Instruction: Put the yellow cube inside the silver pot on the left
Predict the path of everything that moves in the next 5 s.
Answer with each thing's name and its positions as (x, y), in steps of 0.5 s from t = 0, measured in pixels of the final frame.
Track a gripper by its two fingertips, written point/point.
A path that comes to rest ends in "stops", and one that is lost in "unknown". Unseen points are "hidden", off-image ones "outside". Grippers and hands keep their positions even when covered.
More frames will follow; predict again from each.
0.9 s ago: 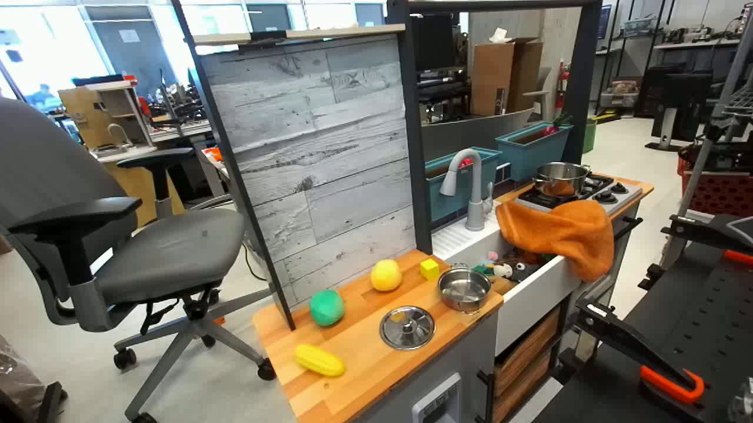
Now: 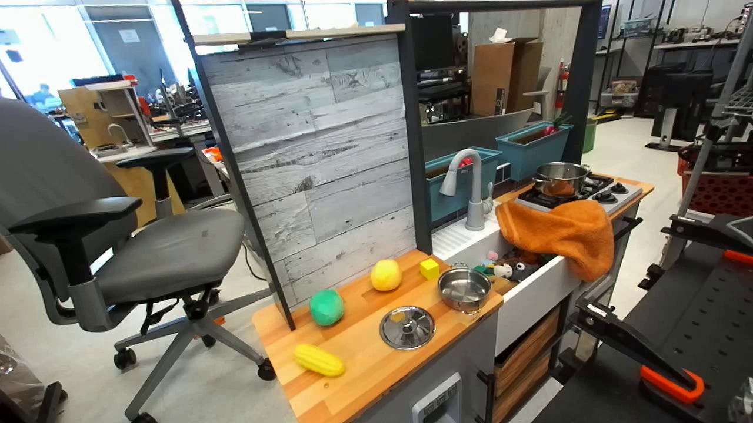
gripper: outside outside outside outside outside outside outside (572, 42)/(532, 45) (536, 133)/(504, 145) (495, 205)/(465, 219) (448, 226)/(416, 234)

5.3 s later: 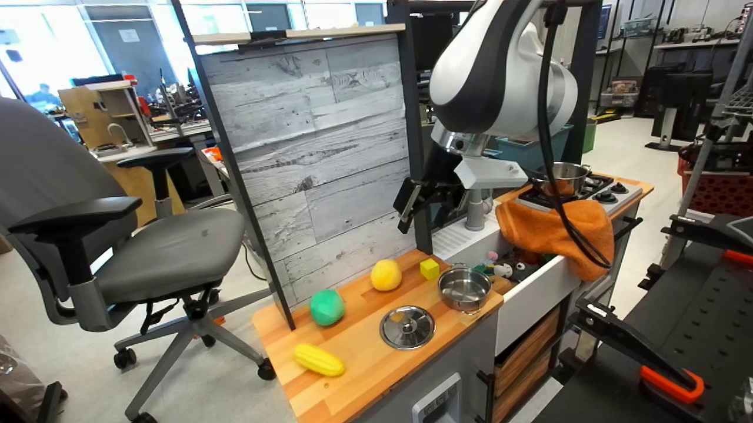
yellow cube: (429, 269) (429, 269) (429, 269) (429, 269) (430, 268) (433, 266) (435, 263) (453, 256) (480, 255) (485, 263) (473, 261)
gripper: (437, 225)/(404, 231) (441, 237)/(408, 246) (448, 241)/(417, 252) (451, 249)/(421, 260) (448, 257)/(419, 270) (439, 263)/(425, 270) (436, 262)/(426, 267) (446, 247)/(436, 252) (478, 253)/(468, 259) (481, 260)/(471, 268) (468, 255)/(458, 263)

